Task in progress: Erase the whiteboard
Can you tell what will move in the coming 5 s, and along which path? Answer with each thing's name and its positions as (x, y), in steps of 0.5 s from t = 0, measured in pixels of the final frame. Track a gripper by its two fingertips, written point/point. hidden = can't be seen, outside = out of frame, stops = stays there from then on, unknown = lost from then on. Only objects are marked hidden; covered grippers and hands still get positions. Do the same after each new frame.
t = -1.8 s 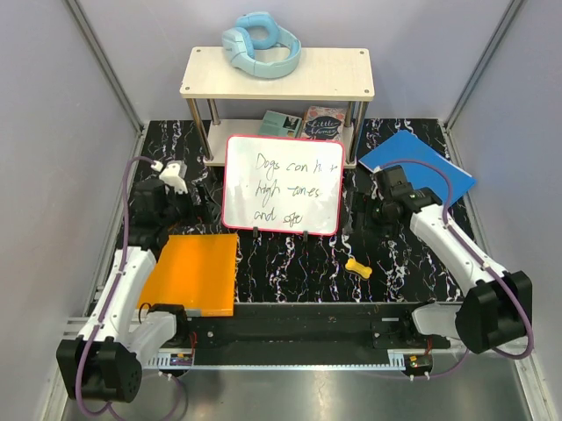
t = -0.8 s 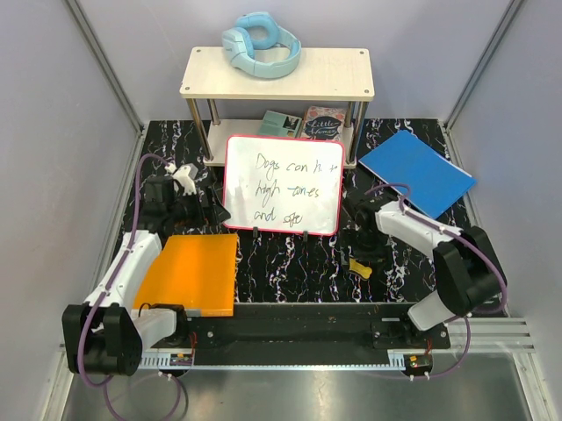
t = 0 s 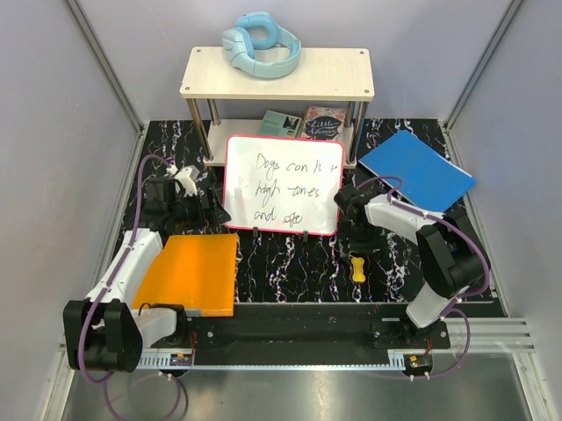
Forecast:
yellow bone-shaped eraser: (358, 269) (358, 269) (358, 269) (358, 269) (357, 267) (343, 234) (325, 198) (323, 187) (330, 185) (323, 191) (313, 196)
robot's left gripper: (205, 219)/(229, 216) (204, 219)/(229, 216) (204, 219)/(228, 216) (204, 221)/(228, 217) (204, 221)/(228, 218) (209, 193)/(226, 191) (218, 172)/(233, 169) (230, 172)/(238, 170) (235, 170)/(237, 170) stops
robot's right gripper: (349, 262)/(376, 260) (349, 262)/(366, 262) (351, 267)/(365, 267) (352, 268)/(362, 267) (353, 267)/(360, 267) (348, 243)/(354, 243) (320, 190)/(325, 190) (319, 178)/(324, 178) (329, 180)/(334, 180) (329, 190)/(334, 190) (311, 193)/(316, 192)

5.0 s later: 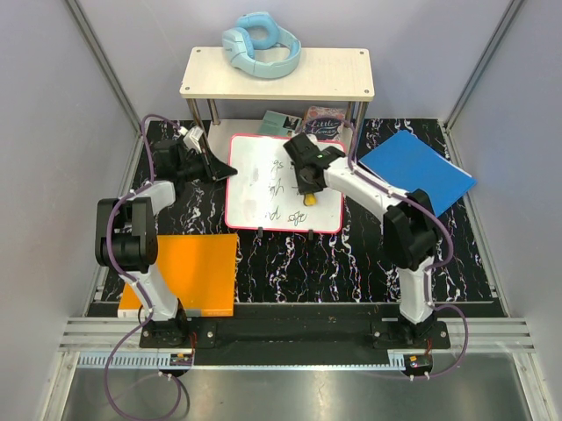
yellow bone-shaped eraser: (309, 196) (258, 196) (255, 197) (283, 200) (324, 190) (339, 175) (335, 166) (290, 168) (265, 173) (252, 189) (283, 187)
robot's right gripper: (306, 192)/(310, 191) (254, 191)/(258, 190) (253, 192)/(257, 191) (283, 195)/(286, 194) (327, 186)/(330, 186) (342, 168)/(345, 169) (339, 161)/(342, 161) (295, 164)/(297, 163) (260, 166)/(262, 166) (253, 186)/(255, 186) (281, 182)/(283, 181)

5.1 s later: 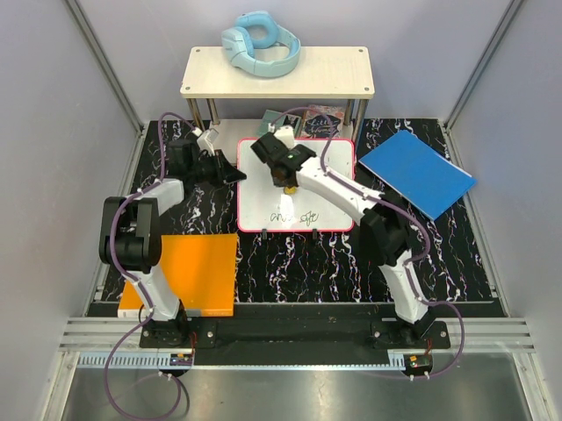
yellow bone-shaped eraser: (289, 186) (326, 181) (344, 173) (340, 166) (295, 166) (267, 174) (276, 203) (272, 226) (266, 230) stops
red-framed whiteboard: (296, 185) (296, 185) (297, 185) (297, 185) (297, 185) (297, 185) (298, 185) (299, 185) (305, 183) (309, 183) (312, 183)
robot's left gripper: (244, 176)/(245, 176) (244, 176)/(246, 176) (245, 175)/(246, 175) (244, 176)/(246, 176) (244, 178)/(246, 178) (244, 179)/(246, 179) (245, 177)/(247, 177) (246, 178)/(248, 178) (251, 178)/(253, 178) (252, 178)/(256, 179) (258, 184)/(262, 185)
robot's right gripper: (289, 180)/(291, 179) (327, 175)/(329, 175) (351, 169)/(352, 169) (344, 159)/(346, 159) (294, 162)/(295, 162) (259, 167)/(260, 167) (273, 197)/(273, 196) (270, 221)/(271, 221) (279, 220)/(279, 219) stops

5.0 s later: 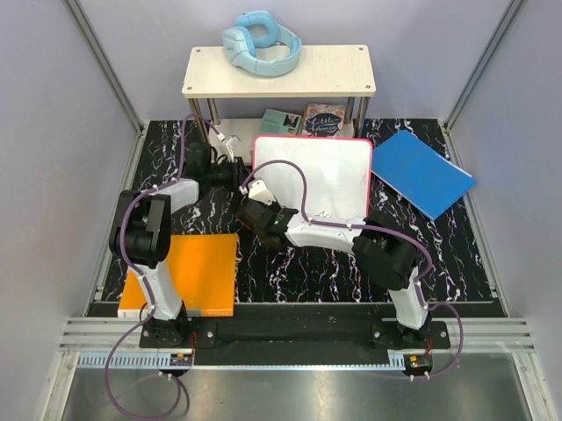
yellow bone-shaped eraser: (266, 228) (267, 227) (272, 222) (275, 220) (295, 216) (315, 212) stops
robot's right gripper: (281, 217)/(281, 217) (285, 217)/(285, 217) (286, 217)/(286, 217) (287, 216)/(287, 216) (305, 207)/(305, 207) (335, 202)/(335, 202) (337, 211)/(337, 211) (318, 212)/(318, 212) (299, 210)/(299, 210) (287, 211)/(287, 211) (294, 211)/(318, 205)

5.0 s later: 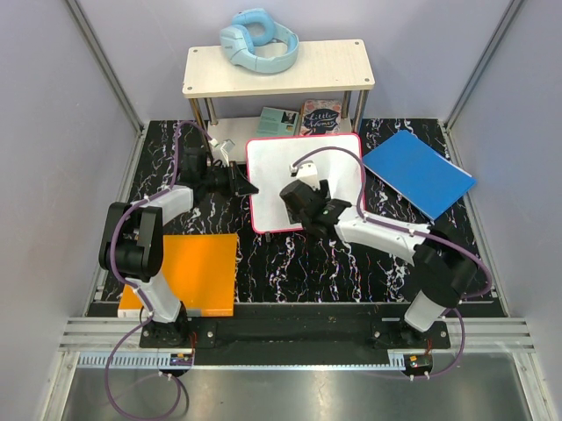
yellow bone-shaped eraser: (317, 210) (317, 210) (317, 210) (317, 210) (317, 210) (317, 210) (316, 210) (306, 211) (294, 212) (284, 216) (280, 219)
robot's right gripper: (298, 209)/(321, 204) (310, 213)/(330, 211) (316, 219)/(328, 218) (323, 219)/(323, 219) (323, 213)/(323, 213) (331, 209)/(331, 209) (330, 210)/(330, 210) (314, 207)/(314, 207) (303, 207)/(303, 207) (294, 212)/(294, 212) (295, 213)/(295, 213)

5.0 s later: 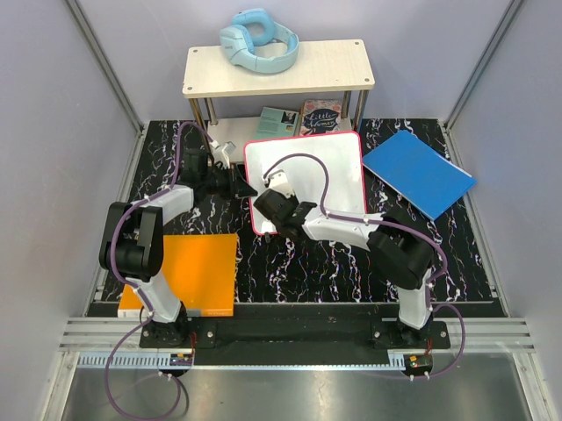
yellow bone-shaped eraser: (280, 219) (281, 222) (288, 218) (280, 221) (276, 224) (294, 220) (308, 219) (303, 219) (301, 216) (309, 221) (313, 223)
robot's right gripper: (295, 213)/(295, 213) (299, 219)/(299, 219) (312, 215)/(312, 215) (307, 216)/(307, 216) (299, 219)/(299, 219) (324, 207)/(324, 207) (333, 217)/(333, 217) (326, 213)/(326, 213) (314, 204)/(314, 204) (322, 208)/(322, 208) (324, 210)/(324, 210)

